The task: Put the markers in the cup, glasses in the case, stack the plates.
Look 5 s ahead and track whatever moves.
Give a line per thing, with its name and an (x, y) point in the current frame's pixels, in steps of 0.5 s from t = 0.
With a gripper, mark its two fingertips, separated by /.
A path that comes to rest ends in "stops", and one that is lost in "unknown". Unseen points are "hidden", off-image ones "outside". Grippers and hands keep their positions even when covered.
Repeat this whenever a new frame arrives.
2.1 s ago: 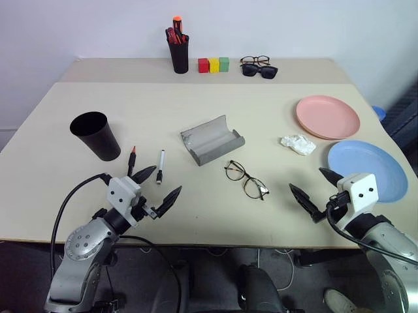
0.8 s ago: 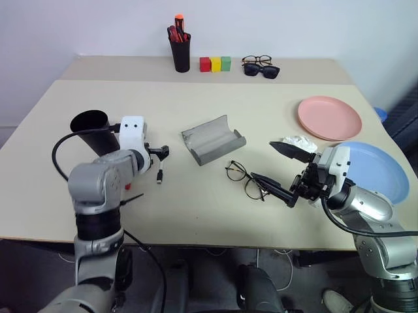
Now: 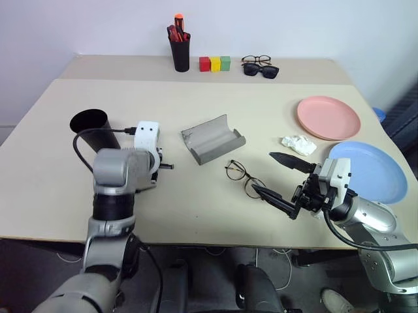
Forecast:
white marker with black cap: (156, 167) (146, 100) (89, 78) (77, 91) hidden hidden hidden (100, 131) (100, 131) hidden hidden
red and black marker: hidden hidden (131, 167) (131, 167) (131, 167) (131, 167) (128, 167) (131, 148) (137, 72) (74, 70) (77, 87)
left gripper: (152, 166)/(159, 166) (143, 93)/(151, 94) (84, 69)/(92, 70) (71, 82)/(82, 83) (71, 87)/(98, 91) (112, 132)/(143, 133) (117, 150)/(136, 151) (127, 142)/(135, 142) (133, 64)/(141, 65) (68, 66)/(78, 66) (69, 81)/(81, 82)
right gripper: (251, 185)/(269, 153) (247, 176)/(263, 146) (241, 174)/(257, 143) (240, 175)/(255, 143) (236, 173)/(252, 142) (236, 173)/(252, 141) (236, 174)/(252, 143) (236, 174)/(253, 144) (234, 171)/(251, 141) (230, 171)/(247, 142) (229, 171)/(246, 141)

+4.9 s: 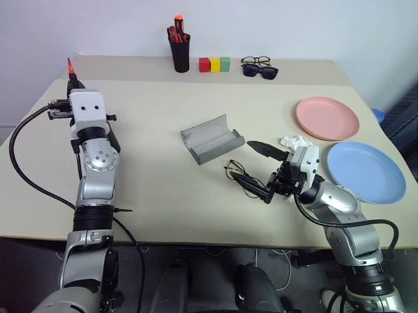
red and black marker: (76, 85) (80, 95) (98, 121) stops
gray glasses case: (212, 140) (212, 140) (212, 140) (210, 141) (207, 141) (190, 163) (200, 177) (232, 174) (215, 169) (217, 172) (219, 174)
round thin-framed glasses: (247, 179) (247, 179) (247, 179) (247, 179) (247, 179) (247, 179) (247, 179) (265, 179) stops
left gripper: (69, 80)/(80, 81) (70, 86)/(84, 87) (148, 95)/(178, 98) (173, 118)/(193, 123) (199, 142)/(208, 147) (189, 177)/(193, 182) (193, 194)/(195, 199) (227, 189)/(229, 194) (211, 185)/(214, 190) (214, 189)/(216, 194) (211, 182)/(214, 194)
right gripper: (229, 171)/(246, 142) (227, 168)/(245, 138) (233, 167)/(251, 138) (241, 166)/(263, 138) (250, 166)/(275, 139) (253, 165)/(280, 139) (253, 166)/(280, 141) (263, 166)/(291, 143) (275, 177)/(303, 154) (277, 177)/(305, 154) (273, 178)/(298, 156)

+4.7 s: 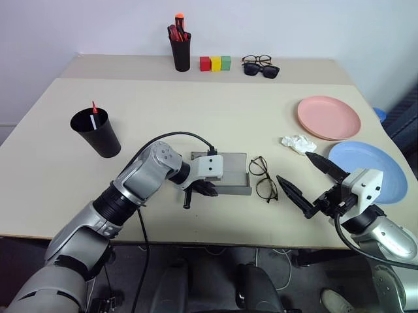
round thin-framed glasses: (263, 179) (263, 179) (263, 179) (263, 179) (263, 179) (263, 179) (263, 179) (263, 179) (264, 179) (265, 177) (250, 152)
left gripper: (216, 190)/(218, 196) (208, 177)/(211, 193) (201, 163)/(205, 191) (194, 155)/(198, 190) (190, 163)/(194, 197) (190, 162)/(195, 196) (193, 164)/(197, 197) (192, 166)/(197, 199) (191, 167)/(197, 200) (192, 166)/(197, 200) (187, 164)/(193, 197)
right gripper: (276, 175)/(305, 152) (270, 180)/(293, 159) (264, 186)/(281, 166) (261, 185)/(274, 169) (262, 177)/(276, 163) (267, 166)/(286, 147) (259, 173)/(279, 153) (254, 178)/(275, 159) (255, 179)/(273, 163) (265, 175)/(268, 171) (250, 151)/(254, 148)

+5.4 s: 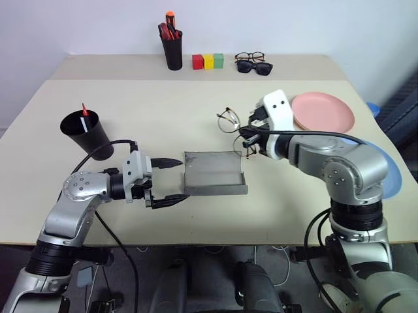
gray glasses case: (215, 174) (215, 174) (215, 174) (215, 174) (215, 174) (216, 174) (219, 174) (219, 175) (219, 181) stops
round thin-framed glasses: (237, 133) (228, 152) (213, 164) (215, 164) (217, 169) (219, 177) (222, 177) (222, 177) (221, 178) hidden hidden
left gripper: (184, 162)/(189, 195) (174, 168)/(181, 199) (172, 165)/(180, 198) (172, 166)/(181, 199) (172, 166)/(181, 199) (173, 158)/(181, 185) (183, 128)/(188, 137) (207, 141)/(209, 143) (215, 163)/(216, 166) (238, 156)/(242, 164) (266, 143)/(274, 171)
right gripper: (238, 132)/(242, 128) (229, 150)/(232, 146) (214, 160)/(217, 157) (215, 161)/(218, 157) (217, 166)/(225, 156) (224, 178)/(237, 158) (256, 191)/(270, 166) (270, 208)/(289, 183) (279, 199)/(301, 178) (307, 185)/(334, 173) (324, 179)/(347, 173)

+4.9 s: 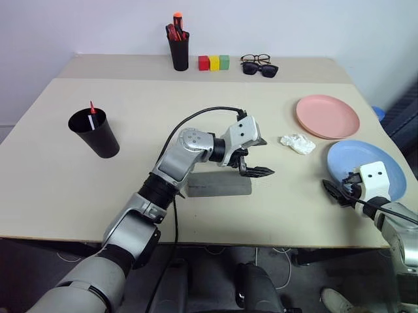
blue plate: (367, 171) (370, 170) (398, 147) (356, 108) (330, 110) (325, 112) stops
crumpled white tissue: (298, 144) (298, 144) (298, 144) (296, 142) (295, 142) (295, 142) (294, 142) (293, 142) (295, 142) (303, 124) (323, 104)
left gripper: (267, 143)/(275, 172) (261, 140)/(270, 169) (259, 142)/(269, 171) (249, 141)/(263, 168) (240, 143)/(256, 168) (238, 144)/(254, 169) (237, 144)/(251, 168) (236, 143)/(249, 168) (234, 143)/(248, 168) (236, 147)/(250, 171) (221, 143)/(237, 168)
right gripper: (322, 180)/(349, 174) (334, 173)/(341, 169) (361, 150)/(368, 146) (324, 116)/(330, 112) (301, 109)/(319, 101) (292, 122)/(316, 112) (284, 135)/(309, 126) (276, 148)/(302, 139) (284, 144)/(296, 139) (296, 127)/(304, 123) (317, 98)/(327, 95)

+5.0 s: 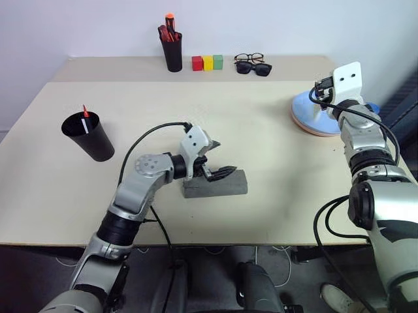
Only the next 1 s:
crumpled white tissue: (323, 104) (303, 113) (303, 113)
left gripper: (221, 143)/(237, 168) (209, 145)/(229, 165) (209, 136)/(229, 155)
right gripper: (317, 98)/(327, 95) (310, 94)/(329, 85) (317, 145)/(337, 136)

